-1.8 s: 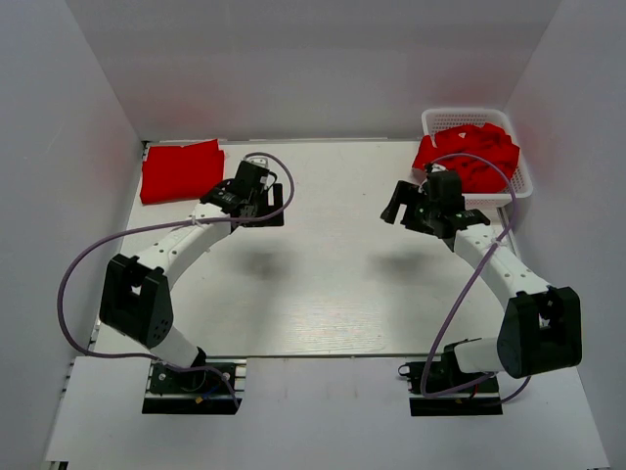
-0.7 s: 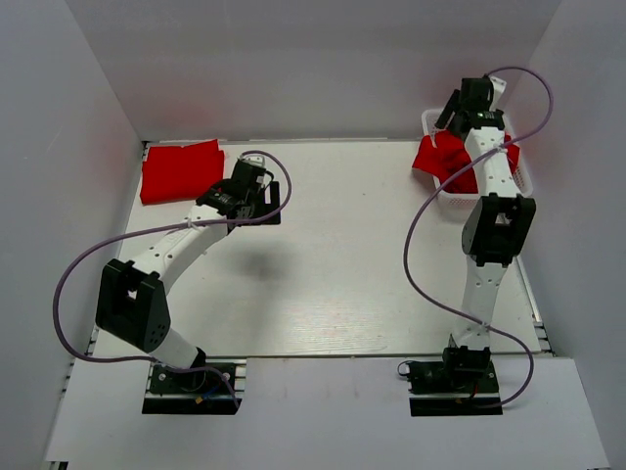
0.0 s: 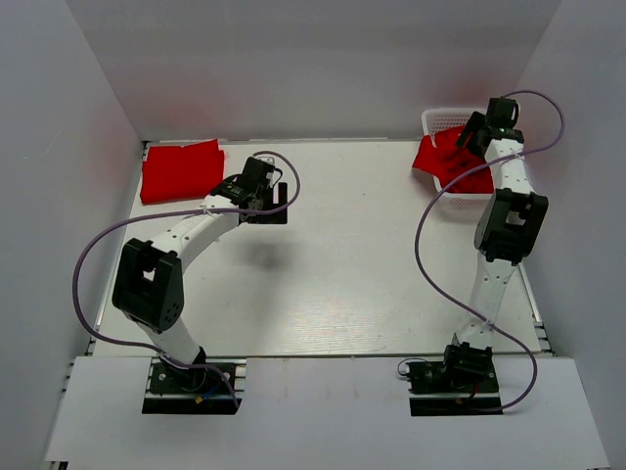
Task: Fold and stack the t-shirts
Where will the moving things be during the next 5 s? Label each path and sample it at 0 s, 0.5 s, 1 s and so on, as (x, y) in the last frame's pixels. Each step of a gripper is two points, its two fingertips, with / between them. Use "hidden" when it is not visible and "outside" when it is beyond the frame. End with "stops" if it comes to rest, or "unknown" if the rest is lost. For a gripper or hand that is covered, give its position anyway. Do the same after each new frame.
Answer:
red t-shirt: (477, 159) (477, 159) (479, 147) (493, 107) (408, 142) (330, 255) (326, 266) (326, 266) (326, 266) (326, 266) (323, 260)
robot's left gripper: (250, 219)/(281, 219) (250, 218)/(281, 219) (252, 215)/(282, 215) (253, 213)/(283, 214) (243, 208)/(274, 206) (224, 213)/(256, 207) (226, 223)/(258, 219) (250, 249)/(280, 247) (272, 253)/(293, 255) (288, 254)/(288, 254) (278, 240)/(278, 240)
robot's right gripper: (462, 146)/(484, 157) (467, 160)/(467, 160) (491, 127)/(491, 127) (528, 48)/(528, 48) (434, 52)/(434, 52) (352, 198)/(367, 201) (365, 198)/(389, 198) (359, 225)/(385, 223) (357, 253)/(381, 252) (359, 263)/(372, 263) (379, 254)/(379, 254)

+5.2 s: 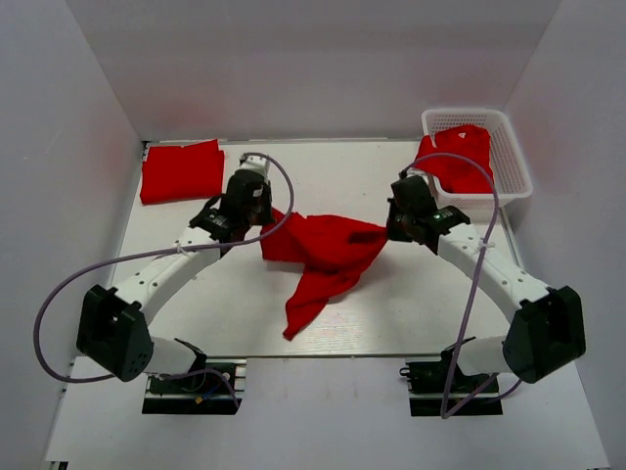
red t-shirt: (321, 257) (349, 179) (357, 169) (351, 230) (354, 223) stops
robot's left gripper: (269, 208)/(269, 208) (206, 113)/(206, 113) (75, 80)/(75, 80) (209, 132)/(209, 132) (220, 215)/(250, 212) (212, 211)/(244, 206) (213, 228)/(242, 221) (224, 230)/(248, 224) (238, 229)/(238, 229) stops
robot's right gripper: (391, 232)/(391, 232) (458, 133)/(458, 133) (589, 78)/(589, 78) (432, 121)/(432, 121) (364, 155)/(392, 150) (367, 183)/(396, 180) (357, 241)/(385, 238) (352, 267)/(380, 259) (352, 279)/(379, 269) (355, 300)/(380, 288) (360, 295)/(368, 291)

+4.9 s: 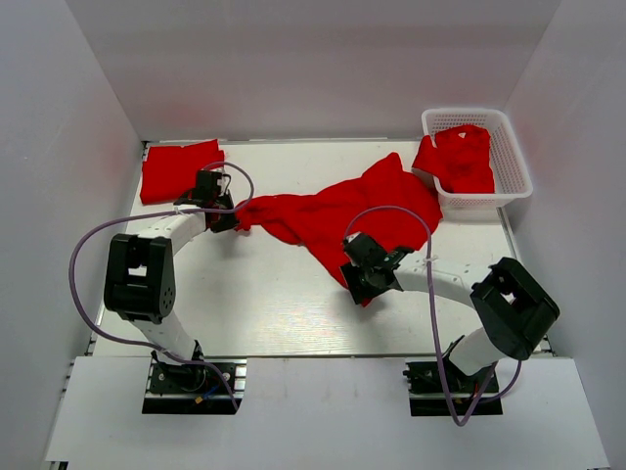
red t-shirt: (354, 223) (350, 214) (312, 188) (331, 157) (305, 195) (295, 232) (308, 233) (313, 228) (315, 231) (317, 237) (318, 241)
robot's left gripper: (235, 225)/(235, 225) (230, 207)/(230, 207) (181, 102)/(181, 102) (97, 51)/(97, 51) outside (118, 29)/(118, 29) (226, 136)/(226, 136) (242, 139)/(242, 139) (236, 172)/(236, 172) (236, 203)/(236, 203) (240, 226)/(240, 226)
robot's right gripper: (356, 298)/(372, 290) (379, 264)/(379, 264) (451, 138)/(451, 138) (554, 61)/(554, 61) outside (473, 113)/(473, 113) (392, 151)/(392, 151) (392, 143)/(392, 143) (397, 141)/(397, 141) (402, 153)/(402, 153) (408, 165)/(408, 165)

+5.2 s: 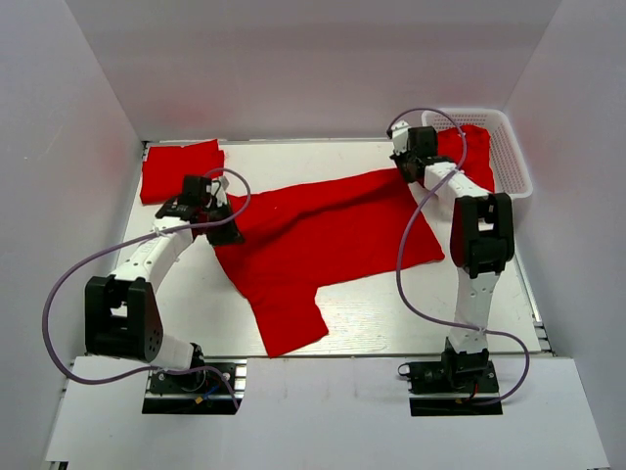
red t-shirt: (319, 243) (320, 244) (320, 245) (320, 245) (319, 242) (312, 229) (308, 221) stops
robot's left gripper: (244, 241)/(244, 241) (245, 275)/(254, 272) (230, 238)/(259, 231) (249, 223)/(274, 216) (249, 215)/(274, 208) (247, 191)/(273, 188) (250, 187)/(275, 188) (228, 207)/(258, 203) (230, 305)/(263, 302) (243, 316)/(275, 315) (256, 316)/(259, 316)
robot's right gripper: (410, 173)/(410, 173) (409, 194)/(418, 189) (394, 191)/(418, 178) (370, 167)/(393, 161) (371, 184)/(394, 183) (378, 174)/(403, 175) (375, 170)/(400, 169) (379, 178)/(409, 178) (408, 230)/(438, 239) (414, 229)/(444, 239) (416, 230)/(446, 240)

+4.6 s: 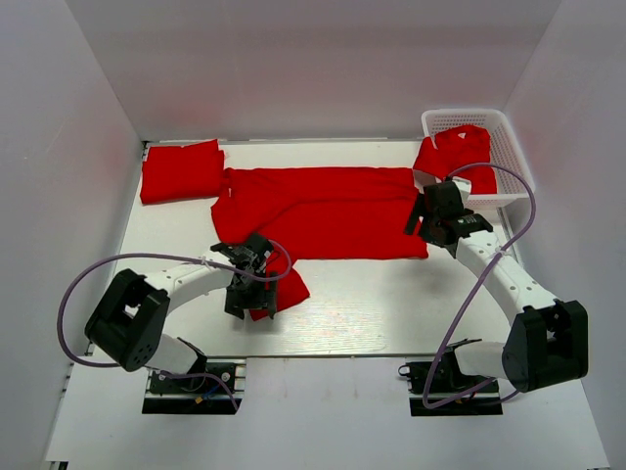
red t-shirt: (308, 221) (308, 221) (308, 221) (308, 221) (308, 221) (309, 221) (313, 227) (321, 227) (321, 215) (321, 209) (321, 206)
robot's left gripper: (245, 317)/(272, 316) (259, 314)/(259, 314) (256, 307)/(256, 307) (256, 307)/(256, 307) (255, 307)/(255, 307) (255, 304)/(255, 304) (252, 307)/(252, 307) (265, 258)/(265, 258) (259, 203)/(259, 203) (243, 184)/(243, 184) (248, 177)/(248, 177)
robot's right gripper: (414, 229)/(445, 239) (417, 233)/(447, 243) (417, 245)/(447, 256) (410, 246)/(437, 257) (408, 245)/(435, 259) (421, 255)/(421, 255) (427, 269)/(427, 269) (428, 257)/(428, 257) (428, 222)/(428, 222) (430, 209)/(430, 209) (429, 202)/(429, 202)

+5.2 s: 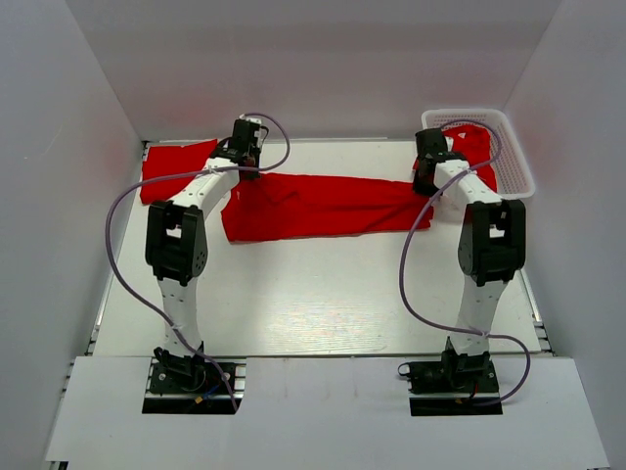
red t-shirt: (321, 206) (321, 206) (321, 206) (321, 206) (330, 207) (330, 219) (322, 233) (313, 238) (313, 238) (313, 238) (319, 229)
robot's left gripper: (246, 174)/(246, 174) (233, 165)/(261, 167) (241, 184)/(269, 184) (246, 215)/(273, 213) (248, 203)/(275, 200) (283, 165)/(305, 161) (317, 161)/(337, 156) (307, 159)/(329, 153) (242, 112)/(273, 107) (213, 227)/(246, 221) (239, 270)/(268, 266)
robot's right gripper: (426, 195)/(426, 195) (411, 191)/(432, 194) (384, 190)/(411, 193) (381, 204)/(407, 207) (390, 214)/(416, 221) (349, 279)/(374, 274) (279, 320)/(289, 301) (278, 302)/(291, 280) (312, 248)/(341, 237) (315, 217)/(342, 215) (326, 208)/(352, 208)

